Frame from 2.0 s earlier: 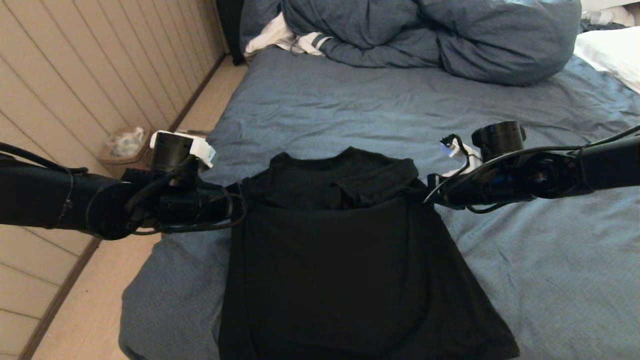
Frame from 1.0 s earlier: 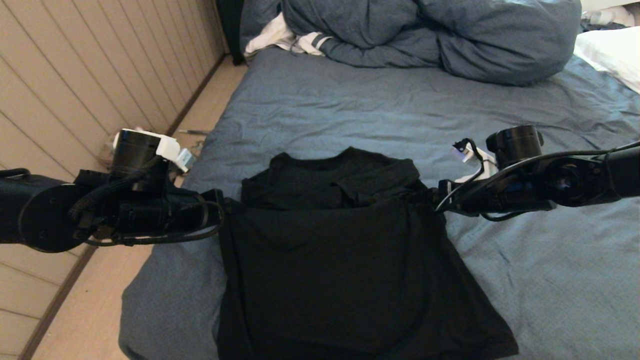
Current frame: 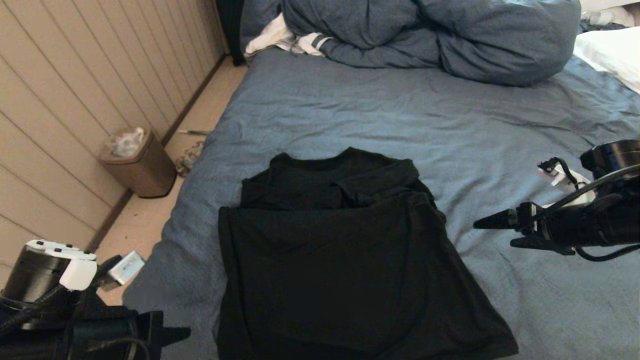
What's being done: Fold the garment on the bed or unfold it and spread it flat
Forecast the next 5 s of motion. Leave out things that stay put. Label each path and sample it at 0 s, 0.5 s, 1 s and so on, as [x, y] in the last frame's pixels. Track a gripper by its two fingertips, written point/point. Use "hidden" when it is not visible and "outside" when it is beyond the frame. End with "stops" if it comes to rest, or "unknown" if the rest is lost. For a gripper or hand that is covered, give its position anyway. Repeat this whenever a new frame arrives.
black T-shirt: [348, 268] [348, 268] [348, 268] [348, 268] [348, 268] [348, 268] [348, 268] [346, 267] [327, 253] [316, 239] [314, 233]
robot's left gripper: [187, 333]/[188, 333] [198, 327]/[199, 327] [202, 319]/[203, 319] [203, 320]/[203, 320] [203, 320]/[203, 320] [203, 320]/[203, 320] [202, 319]/[203, 319] [202, 314]/[203, 314] [182, 269]/[183, 268] [164, 233]/[165, 233] [163, 214]/[164, 214]
robot's right gripper: [473, 227]/[510, 243] [455, 273]/[495, 283] [435, 296]/[477, 299] [449, 291]/[491, 292] [459, 307]/[501, 304] [451, 320]/[487, 314] [472, 316]/[475, 316] [473, 309]/[474, 309] [435, 216]/[436, 216] [385, 150]/[386, 150] [378, 132]/[379, 133]

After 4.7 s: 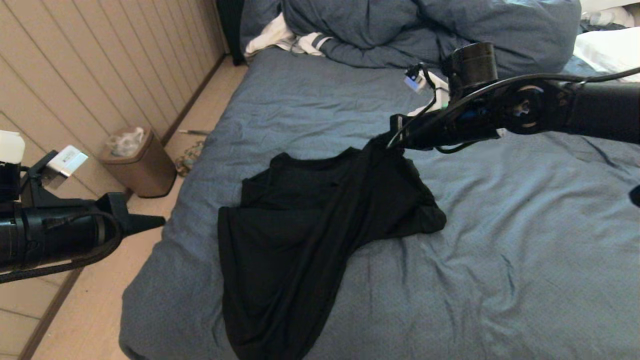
black T-shirt: [314, 235] [314, 233] [314, 230] [314, 229] [314, 229] [314, 229] [314, 229] [314, 229] [314, 227] [312, 223] [314, 217]
robot's left gripper: [161, 224]/[162, 224] [173, 218]/[174, 218] [210, 276]/[210, 276] outside outside [238, 335]/[286, 337] [243, 320]/[290, 314] [248, 308]/[294, 299] [254, 305]/[285, 299] [257, 294]/[258, 294] [230, 273]/[232, 272]
robot's right gripper: [373, 139]/[374, 139] [384, 130]/[385, 131] [382, 140]/[383, 140] [381, 147]/[382, 147] [381, 147]/[382, 147] [380, 149]/[381, 150] [380, 150]/[381, 150] [380, 151]/[381, 151] [379, 151]/[380, 151] [378, 153]/[379, 153] [383, 159]/[384, 160]

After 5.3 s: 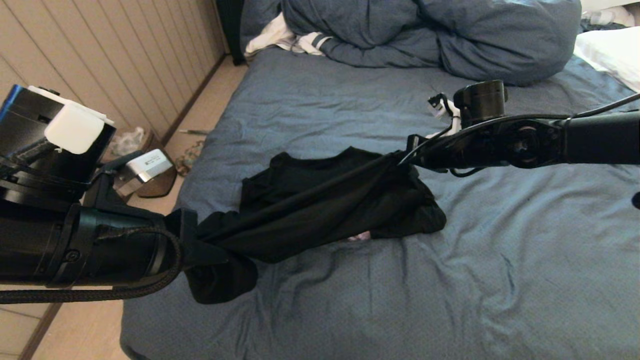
black T-shirt: [316, 213] [325, 238] [333, 262] [338, 273] [335, 253] [332, 234] [326, 223] [324, 213] [323, 207] [323, 205] [322, 202]
robot's left gripper: [223, 256]/[224, 255] [202, 282]/[204, 281] [171, 350]/[172, 349] outside outside [190, 242]/[192, 242] [230, 195]/[231, 194] [236, 172]/[237, 172] [242, 171]/[243, 171] [226, 164]/[227, 163] [223, 163]/[224, 163]
robot's right gripper: [393, 156]/[394, 157] [418, 189]/[419, 190] [461, 261]/[463, 261] [521, 339]/[523, 338] [546, 325]/[547, 324] [486, 210]/[487, 210] [422, 170]/[423, 170] [398, 158]/[399, 158] [397, 154]/[398, 154] [397, 147]/[398, 147] [397, 145]/[399, 145]

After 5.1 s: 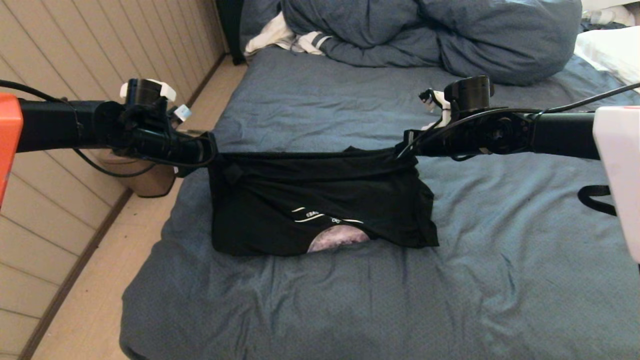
robot's left gripper: [222, 164]/[225, 162] [209, 158]/[230, 145] [180, 155]/[200, 144] [186, 189]/[186, 189] [194, 195]/[209, 191] [192, 199]/[222, 191] [190, 199]/[225, 186] [191, 197]/[227, 183] [191, 205]/[228, 191] [195, 212]/[231, 198] [202, 232]/[238, 214]
robot's right gripper: [395, 145]/[401, 145] [391, 141]/[414, 143] [425, 140]/[443, 143] [450, 177]/[452, 177] [433, 194]/[450, 194] [408, 214]/[437, 212] [398, 223]/[431, 224] [398, 217]/[418, 218] [402, 227]/[403, 227] [410, 221]/[412, 221] [420, 216]/[422, 216]

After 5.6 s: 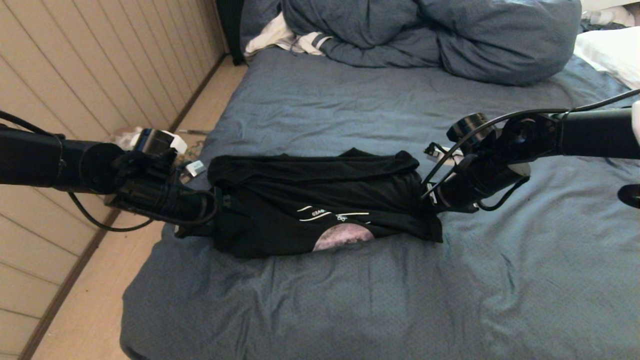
black T-shirt: [322, 202] [324, 204] [327, 207] [331, 214] [334, 228] [338, 247] [338, 257] stops
robot's left gripper: [220, 234]/[251, 216] [246, 231]/[247, 230] [246, 235]/[246, 235] [232, 253]/[233, 252] [218, 278]/[219, 278] [219, 300]/[220, 300] [210, 313]/[230, 309] [180, 256]/[216, 244] [232, 210]/[233, 209] [279, 229]/[280, 229] [291, 223]/[291, 222]
robot's right gripper: [421, 214]/[422, 214] [420, 214]/[422, 214] [424, 220]/[426, 220] [434, 230]/[435, 230] [445, 246]/[447, 246] [459, 270]/[461, 270] [452, 278]/[471, 275] [444, 241]/[477, 236] [402, 199]/[404, 198] [348, 219]/[349, 219] [335, 230]/[336, 230]

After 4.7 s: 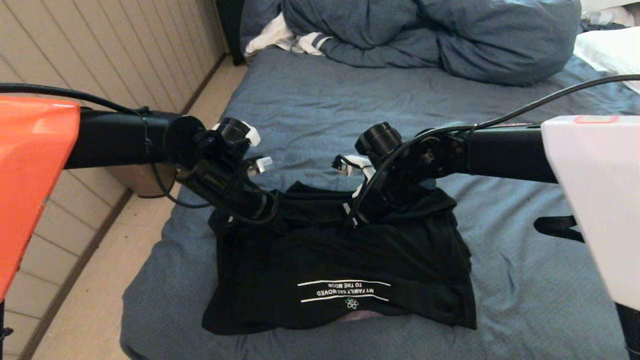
robot's left gripper: [284, 231]/[284, 231] [292, 213]/[292, 213] [280, 177]/[280, 177] [269, 162]/[270, 162] [252, 176]/[253, 176] [261, 207]/[262, 206] [274, 225]/[275, 225] [277, 222]/[277, 222] [276, 223]/[276, 223] [276, 222]/[276, 222] [274, 214]/[275, 214]
robot's right gripper: [337, 228]/[339, 227] [331, 223]/[332, 223] [326, 199]/[327, 198] [330, 178]/[331, 177] [335, 159]/[336, 159] [370, 200]/[371, 200] [407, 225]/[408, 225] [398, 223]/[399, 223] [395, 199]/[396, 199] [394, 170]/[395, 170] [397, 160]/[399, 160]

